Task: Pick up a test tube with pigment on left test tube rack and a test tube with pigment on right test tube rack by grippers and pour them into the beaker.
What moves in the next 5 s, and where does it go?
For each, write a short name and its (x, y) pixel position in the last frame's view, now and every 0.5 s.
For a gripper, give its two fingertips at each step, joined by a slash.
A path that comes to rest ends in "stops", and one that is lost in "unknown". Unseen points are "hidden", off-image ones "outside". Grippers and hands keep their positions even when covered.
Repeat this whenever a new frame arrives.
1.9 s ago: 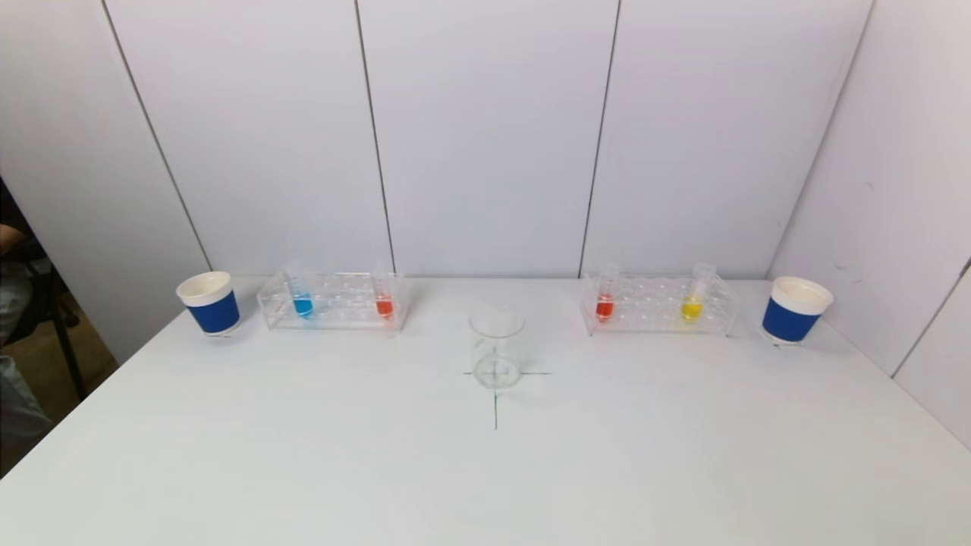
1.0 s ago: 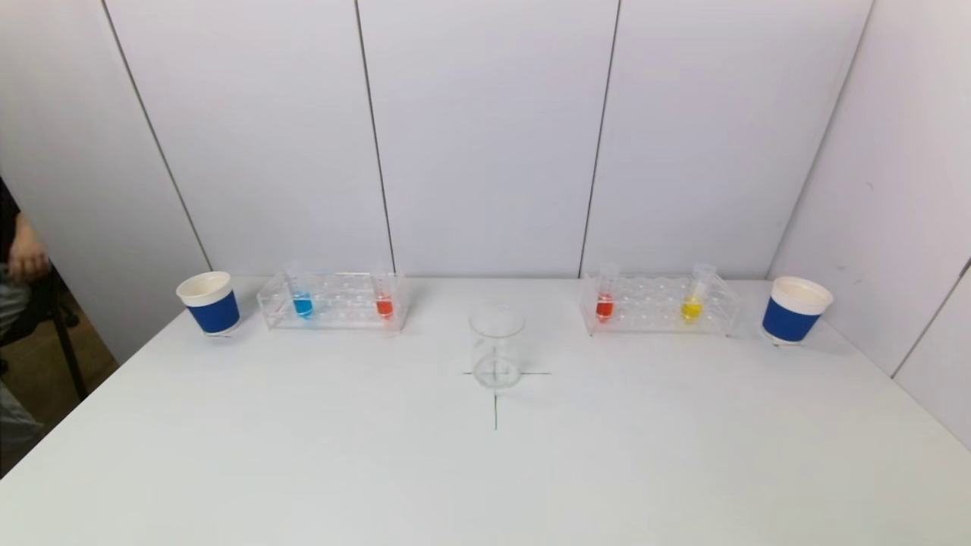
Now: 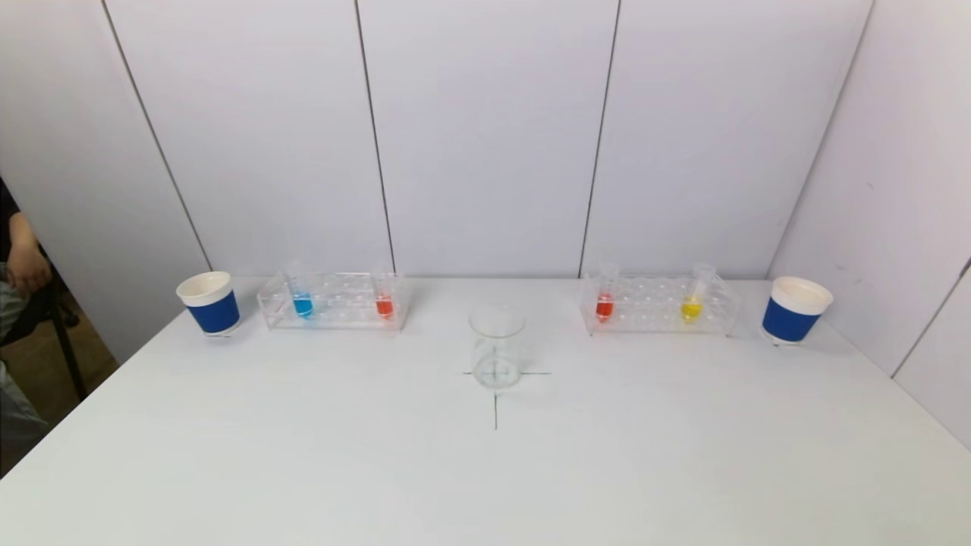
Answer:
robot's left gripper: outside outside outside outside/(96, 244) (100, 256)/(195, 260) (163, 275)/(235, 278) (207, 286)/(268, 290) (236, 284)/(293, 289) (246, 273)/(302, 276) (256, 262)/(311, 265) (258, 266)/(313, 269)

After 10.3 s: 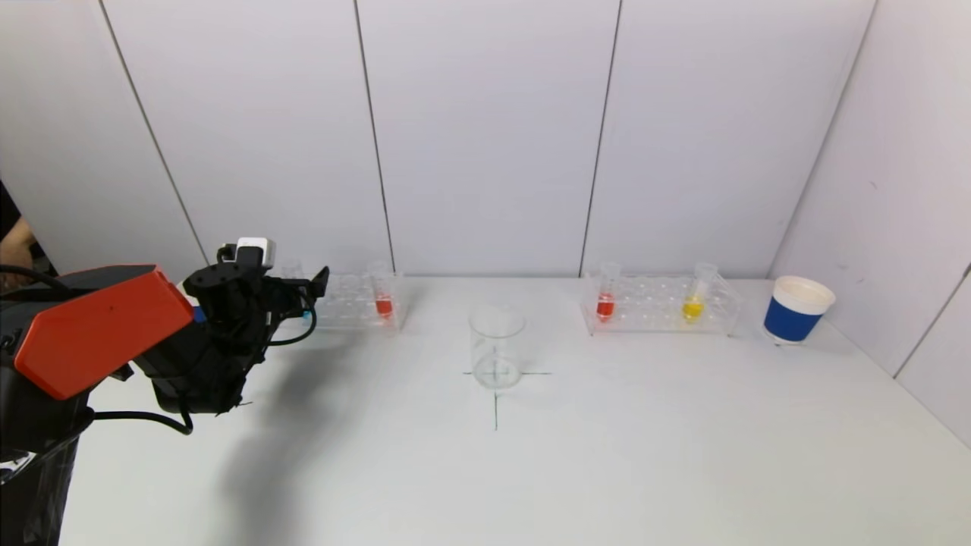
test tube with blue pigment: (299, 291) (299, 291) (299, 291) (299, 291) (298, 291) (297, 291) (296, 285) (293, 262) (289, 240) (292, 210) (329, 177)
robot's left gripper: (264, 264)/(319, 263) (265, 264)/(320, 263) (265, 264)/(320, 263) (267, 265)/(320, 264) (284, 264)/(302, 264) (287, 264)/(300, 264) (285, 262)/(298, 262) (279, 247)/(292, 247) (273, 215)/(287, 215) (277, 173)/(292, 173) (320, 135)/(337, 136)

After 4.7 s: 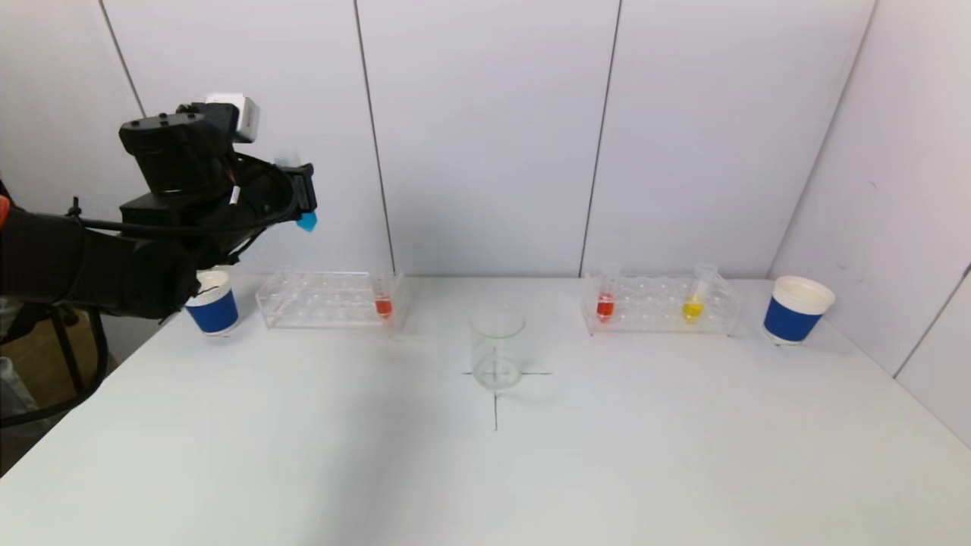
test tube with blue pigment: (297, 193) (357, 163) (392, 177) (424, 195) (457, 212) (456, 231) (462, 237) (470, 238) (475, 246) (478, 253) (479, 258)
robot's left gripper: (288, 153)/(304, 153) (356, 117)/(374, 120) (418, 125)/(434, 131) (455, 146)/(467, 157) (466, 188)/(473, 202) (471, 215)/(476, 230) (483, 220)/(486, 236) (492, 220)/(495, 235) (496, 233)/(498, 249) (497, 240)/(498, 255) (497, 245)/(498, 260)

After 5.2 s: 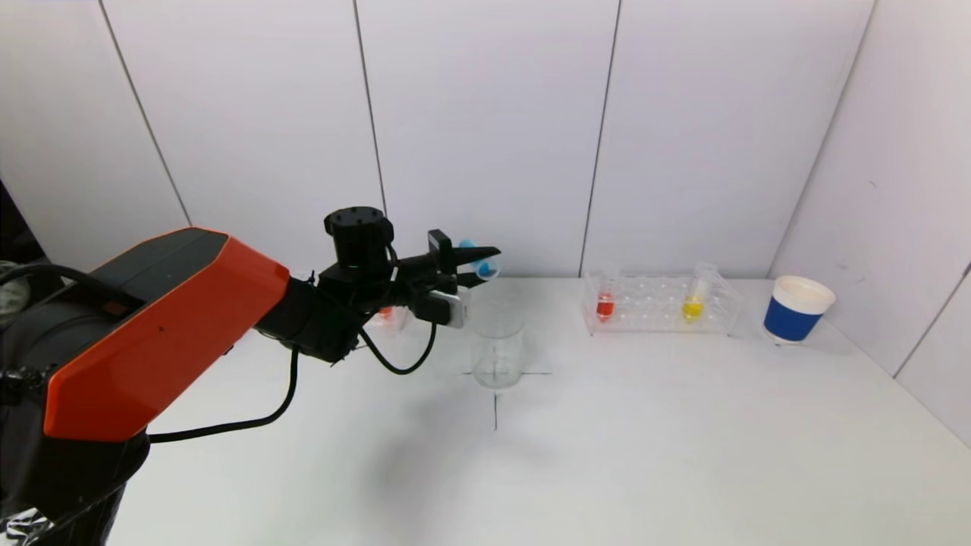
test tube with blue pigment: (478, 259) (478, 259) (479, 258) (481, 254) (484, 246) (485, 246) (484, 249) (475, 239) (422, 198) (365, 156) (208, 124)
robot's left gripper: (496, 246)/(496, 261) (496, 248)/(496, 262) (497, 246)/(496, 259) (500, 238)/(499, 250) (502, 236)/(501, 248) (503, 237)/(501, 248) (502, 239)/(501, 252) (491, 219)/(494, 235) (448, 171)/(458, 185) (357, 120)/(374, 128) (171, 73)/(194, 77)

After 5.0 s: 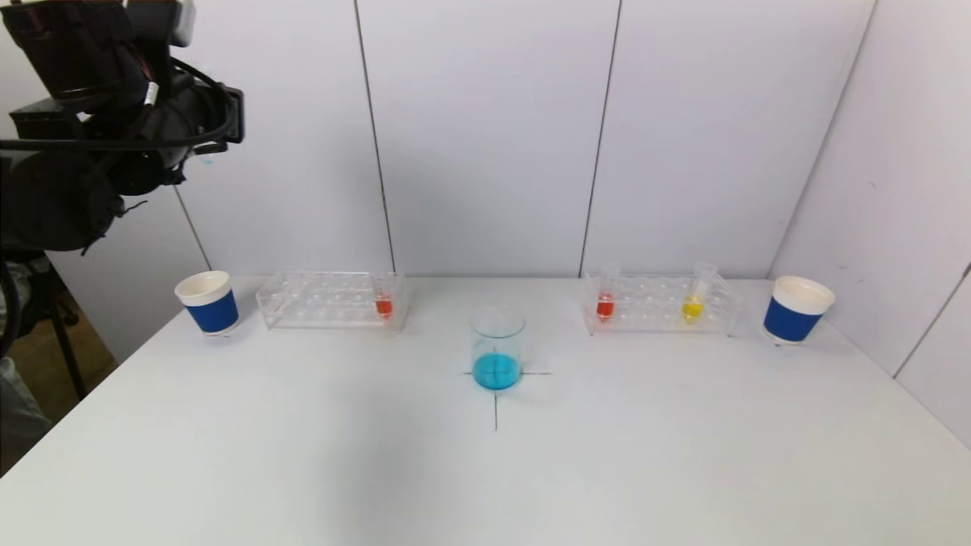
test tube with blue pigment: (208, 124) (110, 160) (124, 189) (151, 218) (182, 243) (199, 264) (206, 277) (208, 283) (208, 285) (208, 291) (208, 293)
robot's left gripper: (171, 73)/(194, 77) (76, 119)/(101, 119) (90, 162)/(111, 160) (133, 194)/(150, 192) (166, 218)/(182, 215) (176, 240)/(192, 237) (181, 253)/(196, 250) (182, 254)/(197, 251) (181, 253)/(197, 250) (162, 256)/(215, 247) (151, 245)/(218, 234)

